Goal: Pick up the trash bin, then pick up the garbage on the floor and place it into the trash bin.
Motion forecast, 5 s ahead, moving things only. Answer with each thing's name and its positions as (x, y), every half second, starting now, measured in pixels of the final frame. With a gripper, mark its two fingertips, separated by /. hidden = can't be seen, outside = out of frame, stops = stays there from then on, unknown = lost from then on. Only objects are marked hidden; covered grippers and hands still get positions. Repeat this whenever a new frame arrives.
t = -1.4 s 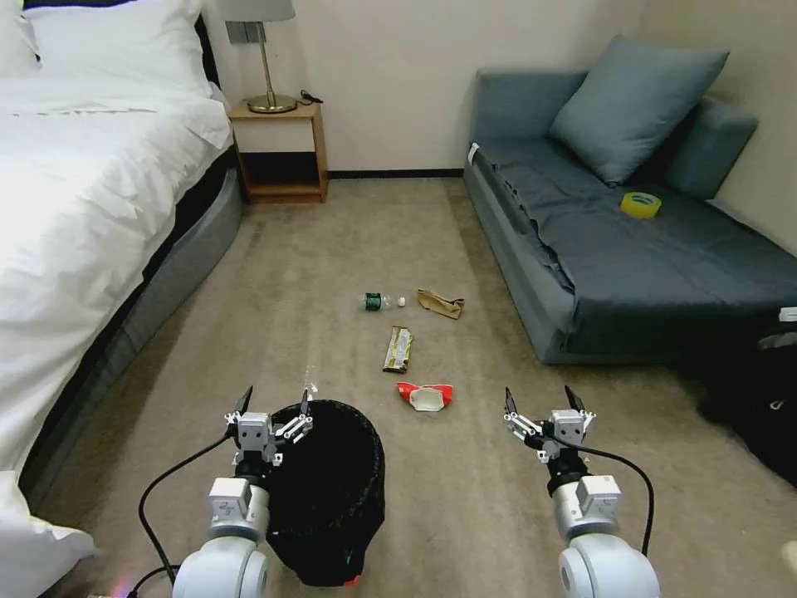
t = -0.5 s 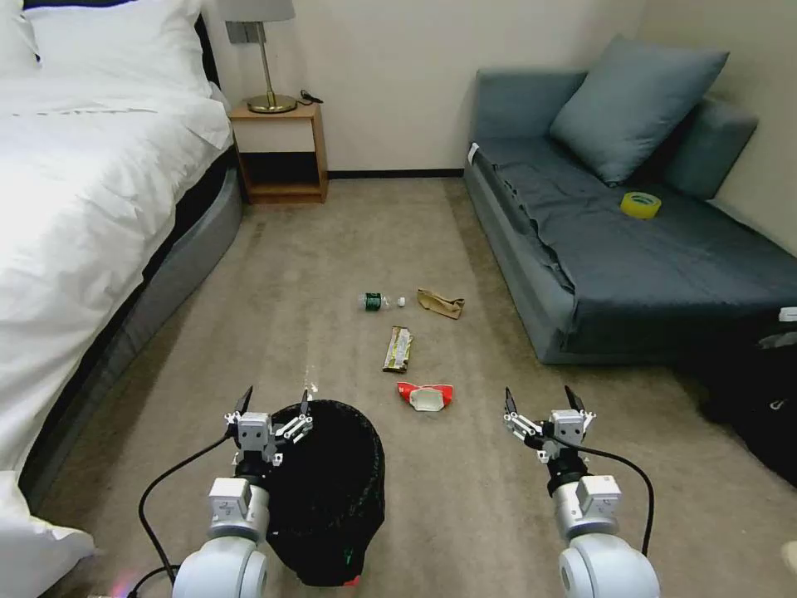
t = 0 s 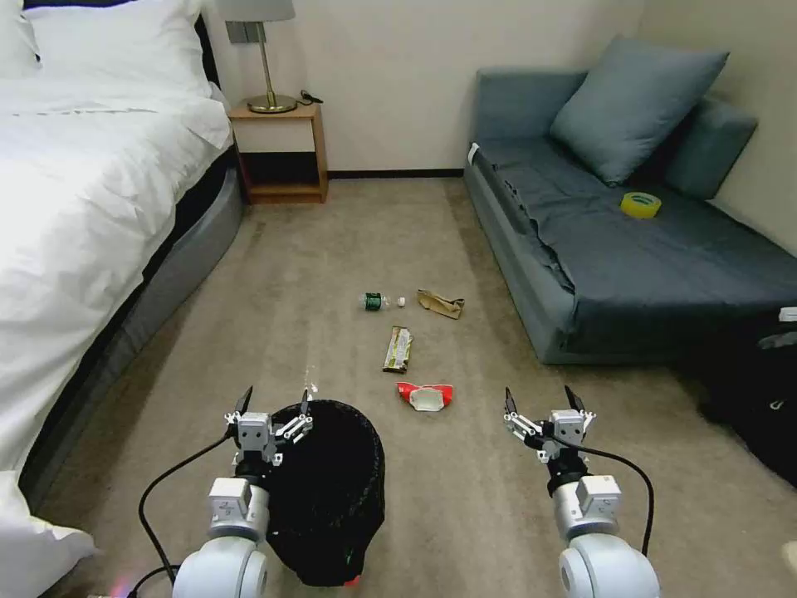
black trash bin: (315, 488) (315, 488) (315, 488) (315, 488) (315, 488) (315, 488) (319, 489) (293, 478) (266, 463) (259, 457) (257, 454)
red and white wrapper: (426, 396) (426, 396) (426, 396) (426, 396) (426, 396) (426, 396) (426, 396) (426, 396) (426, 396) (427, 413) (429, 440)
yellow and silver snack wrapper: (398, 350) (398, 350) (398, 350) (398, 350) (398, 350) (398, 350) (398, 350) (398, 350) (398, 350) (398, 363) (398, 383)
crumpled brown paper bag: (441, 304) (441, 304) (441, 304) (441, 304) (441, 304) (441, 304) (441, 304) (441, 304) (441, 304) (442, 314) (444, 331)
clear plastic bottle with green label: (380, 302) (380, 302) (380, 302) (380, 302) (380, 302) (380, 302) (380, 302) (380, 302) (380, 302) (379, 311) (379, 328)
robot's left gripper: (251, 395)/(307, 397) (235, 384)/(297, 378) (210, 433)/(273, 421) (212, 464)/(273, 450) (223, 484)/(278, 468) (237, 487)/(276, 474) (258, 486)/(267, 482) (235, 468)/(236, 467) (190, 447)/(191, 446) stops
robot's right gripper: (566, 391)/(509, 393) (607, 357)/(540, 355) (651, 332)/(574, 327) (653, 333)/(575, 328) (651, 334)/(574, 328) (652, 335)/(576, 328) (653, 334)/(577, 327) (656, 329)/(582, 318) (650, 324)/(578, 315) (645, 324)/(573, 318) (640, 327)/(568, 321)

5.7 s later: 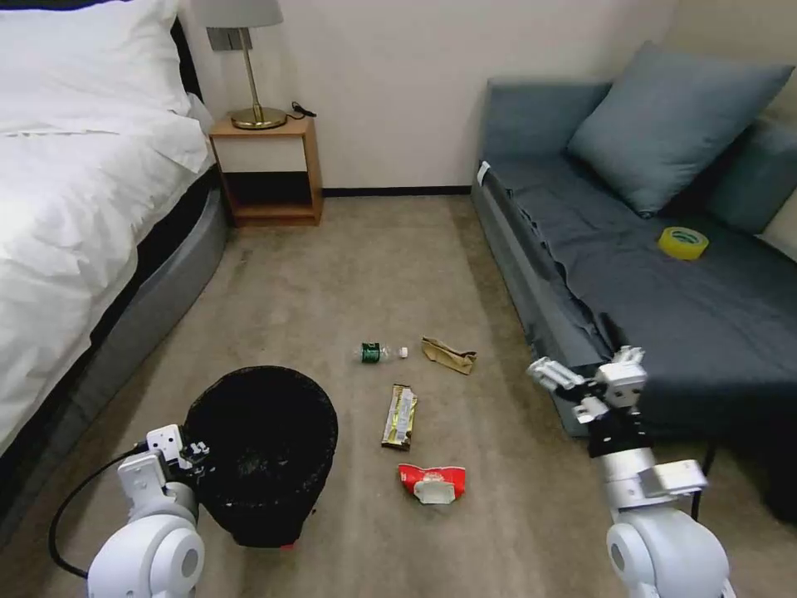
black trash bin: (261, 451) (271, 451) (271, 454) (270, 454) (269, 457) (267, 459) (267, 460) (267, 459) (267, 458) (273, 459) (281, 459)
red and white wrapper: (433, 482) (433, 480) (433, 480) (433, 480) (433, 480) (432, 480) (430, 477) (425, 470) (419, 464) (368, 395) (308, 414)
robot's left gripper: (192, 440)/(194, 439) (203, 437)/(205, 436) (204, 442)/(206, 442) (205, 442)/(206, 442) (206, 444)/(208, 444) (202, 450)/(203, 449) (199, 450)/(201, 449) (197, 452)/(198, 451) (199, 450)/(201, 449) (208, 448)/(209, 447) (219, 448)/(220, 447)
robot's right gripper: (610, 317)/(540, 324) (493, 388)/(450, 421) (476, 436)/(444, 472) (515, 408)/(473, 431) (459, 440)/(432, 480) (438, 453)/(419, 494) (446, 460)/(430, 501) (452, 474)/(445, 493) (441, 475)/(441, 475) (395, 397)/(395, 397) (321, 432)/(321, 432)

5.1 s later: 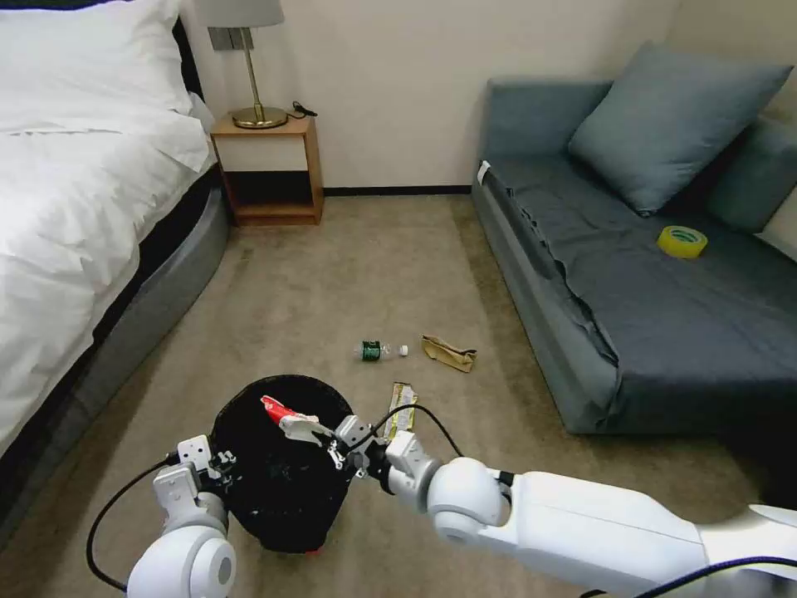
black trash bin: (283, 458) (285, 457) (280, 453) (273, 450) (267, 448) (261, 448) (255, 447) (249, 449) (244, 450) (235, 452) (232, 452)
red and white wrapper: (296, 422) (290, 467) (283, 481) (276, 476) (271, 474) (266, 474) (261, 473) (255, 476) (250, 477) (242, 480) (237, 480)
yellow and silver snack wrapper: (400, 415) (400, 415) (400, 415) (400, 415) (400, 427) (400, 448) (400, 468) (399, 477) (398, 488) stops
crumpled brown paper bag: (448, 354) (448, 354) (448, 354) (448, 354) (449, 363) (451, 379) (453, 395) (454, 401) (455, 409) stops
clear plastic bottle with green label: (379, 351) (379, 351) (379, 351) (379, 351) (378, 361) (378, 376) (377, 391) (377, 398) (376, 406) stops
robot's left gripper: (221, 448)/(222, 447) (222, 446)/(224, 445) (216, 442)/(218, 441) (206, 440)/(208, 440) (202, 441)/(204, 441) (195, 440)/(197, 439) (190, 442)/(191, 441) (187, 445)/(188, 444) (180, 446)/(181, 446) (169, 449)/(171, 448) (165, 449)/(167, 448)
robot's right gripper: (318, 434)/(318, 434) (322, 425)/(303, 447) (456, 290)/(403, 317) (610, 297)/(534, 302) (572, 327)/(502, 332) (555, 330)/(488, 339) (545, 327)/(480, 338) (534, 324)/(471, 335) (480, 401)/(432, 404) (430, 463)/(388, 469) (421, 464)/(380, 475)

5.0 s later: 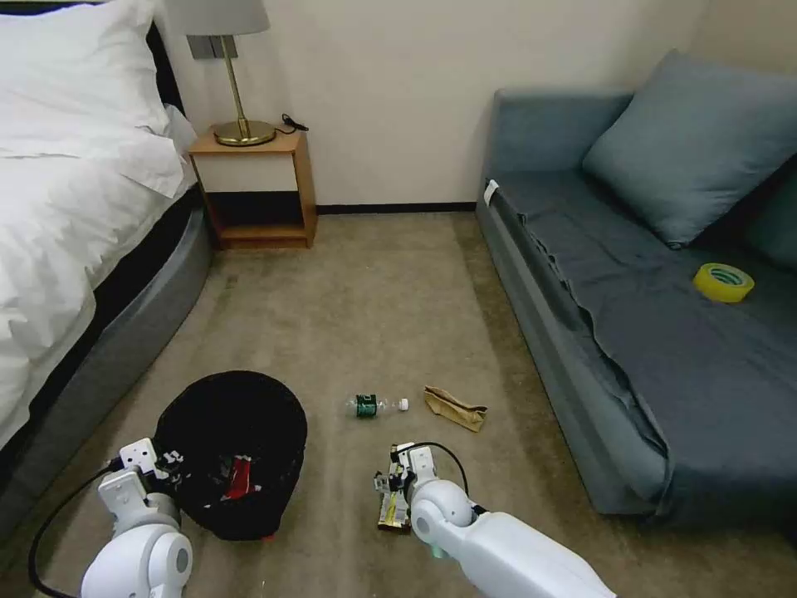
black trash bin: (232, 452) (228, 453) (225, 452) (229, 451) (233, 450) (240, 448) (254, 446) (257, 441) (259, 442) (254, 438) (248, 436)
red and white wrapper: (237, 480) (234, 480) (232, 480) (236, 478) (240, 477) (246, 476) (261, 475) (263, 468) (265, 468) (261, 464) (259, 460)
yellow and silver snack wrapper: (398, 488) (398, 488) (401, 487) (405, 472) (408, 458) (385, 438) (255, 400) (269, 439) (282, 451) (268, 459) (265, 455)
robot's left gripper: (165, 449)/(167, 448) (162, 450)/(163, 450) (158, 451)/(160, 450) (161, 449)/(162, 449) (167, 448)/(168, 447) (174, 445)/(176, 445) (190, 443)/(191, 442) (191, 437)/(193, 436) (194, 437)/(195, 437) (188, 437)/(189, 436) (184, 434)/(185, 434)
robot's right gripper: (421, 464)/(380, 475) (423, 469)/(384, 483) (419, 473)/(389, 485) (415, 477)/(398, 485) (416, 479)/(410, 481) (407, 428)/(404, 429) (281, 397)/(277, 398) (273, 434)/(254, 444) (302, 368)/(252, 389) (505, 248)/(444, 267) (564, 317)/(495, 328)

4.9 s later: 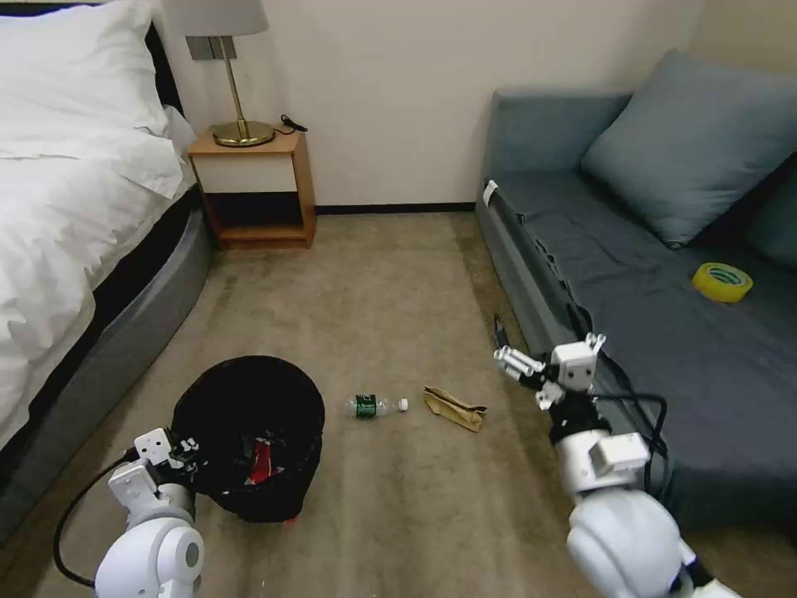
black trash bin: (249, 436) (244, 434) (233, 429) (231, 426) (232, 425) (235, 427) (234, 431) stops
red and white wrapper: (259, 461) (257, 458) (247, 453) (246, 451) (248, 450) (251, 452) (250, 455) stops
yellow and silver snack wrapper: (265, 456) (263, 453) (253, 448) (252, 446) (254, 445) (258, 447) (256, 450) stops
crumpled brown paper bag: (455, 409) (456, 414) (460, 445) (463, 469) (466, 480) (466, 480) (466, 480) (466, 479) (465, 474) (462, 463) (436, 437)
clear plastic bottle with green label: (376, 406) (376, 410) (375, 441) (373, 465) (374, 475) stops
robot's left gripper: (184, 436)/(186, 435) (180, 434)/(181, 433) (166, 431)/(168, 430) (164, 429)/(165, 428) (166, 427)/(168, 427) (171, 430)/(172, 429) (170, 434)/(172, 433) stops
robot's right gripper: (570, 301)/(500, 313) (549, 342)/(481, 349) (542, 339)/(476, 347) (537, 336)/(473, 345) (504, 334)/(454, 353) (473, 401)/(436, 418) (472, 415)/(452, 450) (474, 446)/(463, 484) (480, 450)/(470, 482) (473, 459)/(469, 470) (456, 439)/(456, 439)

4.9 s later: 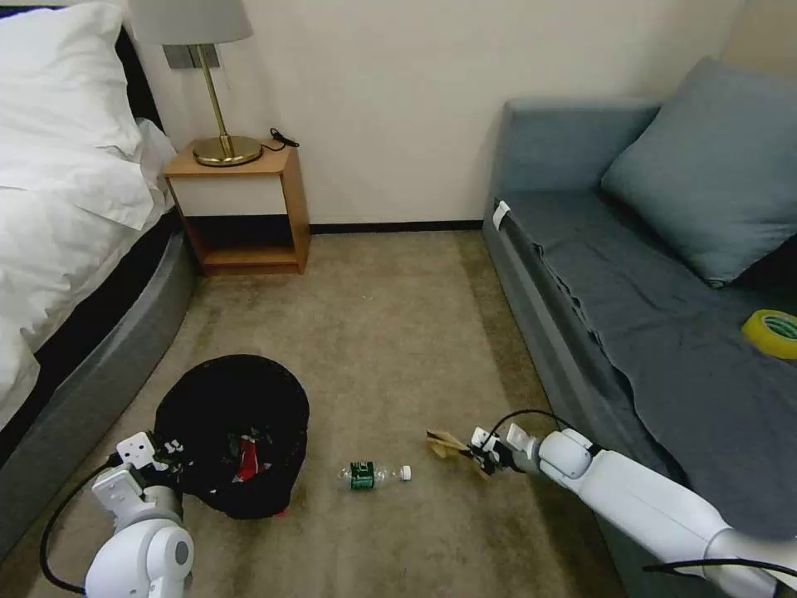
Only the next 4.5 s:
crumpled brown paper bag: (458, 453) (349, 371) (308, 404) (268, 438) (249, 453) (242, 460) (238, 464) stops
robot's left gripper: (168, 437)/(170, 437) (180, 436)/(182, 435) (185, 434)/(186, 434) (186, 435)/(187, 434) (182, 435)/(183, 434) (177, 435)/(178, 434) (175, 436)/(177, 435) stops
robot's right gripper: (466, 452)/(466, 452) (350, 376)/(350, 376) (253, 407)/(253, 407) (261, 397)/(246, 419) (307, 332)/(280, 376) (366, 383)/(359, 430) (357, 431)/(356, 478) (368, 445)/(368, 490) (372, 449)/(373, 493) (372, 458)/(373, 488)

